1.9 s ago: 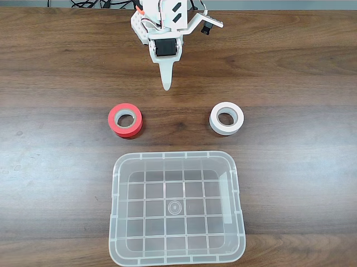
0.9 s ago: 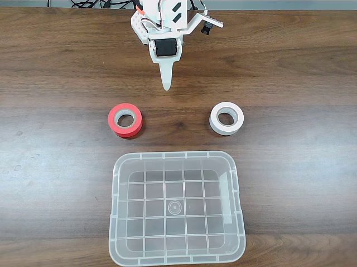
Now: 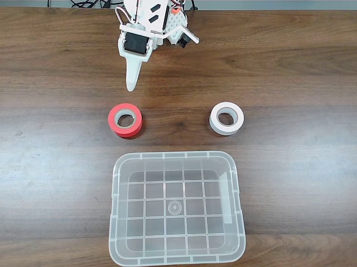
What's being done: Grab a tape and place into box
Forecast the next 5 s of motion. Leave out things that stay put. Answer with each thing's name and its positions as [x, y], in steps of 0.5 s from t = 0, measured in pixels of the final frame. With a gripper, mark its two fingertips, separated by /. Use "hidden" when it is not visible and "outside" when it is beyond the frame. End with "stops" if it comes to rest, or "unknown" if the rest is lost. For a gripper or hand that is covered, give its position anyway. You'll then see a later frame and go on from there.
red tape roll: [125, 120] [125, 120] [125, 120] [125, 120] [125, 120] [124, 117] [123, 113] [122, 105] [128, 90] [150, 121] [164, 165]
gripper: [129, 92]/[129, 92] [129, 88]/[129, 88] [114, 91]/[114, 91] [112, 113]/[112, 113] [117, 123]/[112, 139] [123, 123]/[119, 140] [119, 128]/[119, 131] [122, 121]/[121, 124] [127, 99]/[126, 101] [148, 127]/[149, 130] [175, 199]/[176, 203]

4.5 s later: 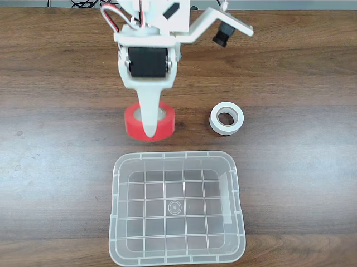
red tape roll: [150, 121] [164, 165] [176, 202] [177, 211] [178, 217] stops
gripper: [148, 127]/[149, 130] [175, 199]/[176, 203] [178, 209]/[180, 218] [177, 200]/[180, 214] [178, 166]/[178, 167] [177, 87]/[177, 87] [168, 65]/[168, 65] [167, 91]/[167, 91] stops

